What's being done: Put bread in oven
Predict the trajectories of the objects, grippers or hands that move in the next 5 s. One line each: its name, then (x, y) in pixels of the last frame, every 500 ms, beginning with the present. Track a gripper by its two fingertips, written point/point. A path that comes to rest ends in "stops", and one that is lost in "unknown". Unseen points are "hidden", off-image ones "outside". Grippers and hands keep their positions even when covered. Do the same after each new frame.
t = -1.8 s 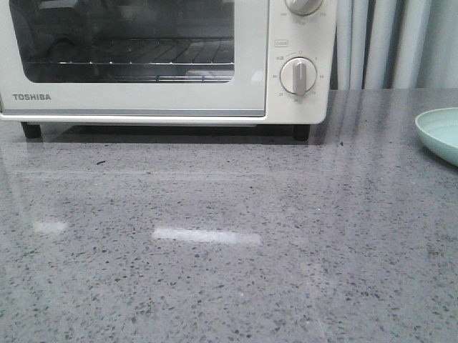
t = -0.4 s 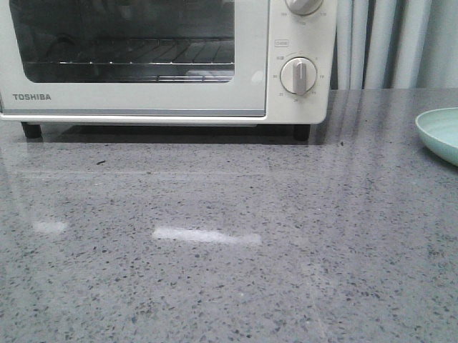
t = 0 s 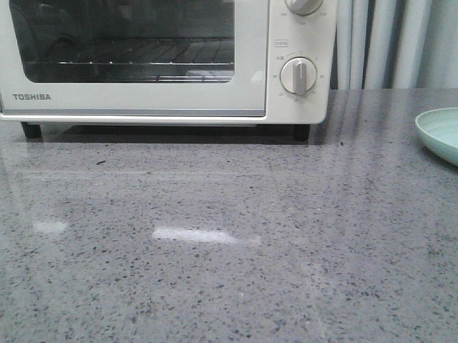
oven door with glass window: (132, 54) (132, 54) (132, 54) (132, 54) (132, 54) (131, 63) (129, 108) (127, 153) stops
wire oven rack: (142, 54) (142, 54) (142, 54) (142, 54) (142, 54) (141, 56) (139, 64) (136, 72) stops

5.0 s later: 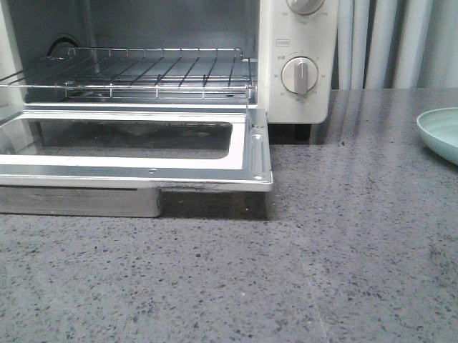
golden croissant bread: hidden hidden hidden (241, 30) (142, 16) (156, 31) (169, 45) (176, 53) stops
black robot gripper: outside outside outside (283, 33)/(264, 18) (172, 18)/(160, 8) (182, 34)/(169, 24) (187, 55)/(175, 42) (155, 58)/(124, 37) (104, 41)/(44, 10) outside outside

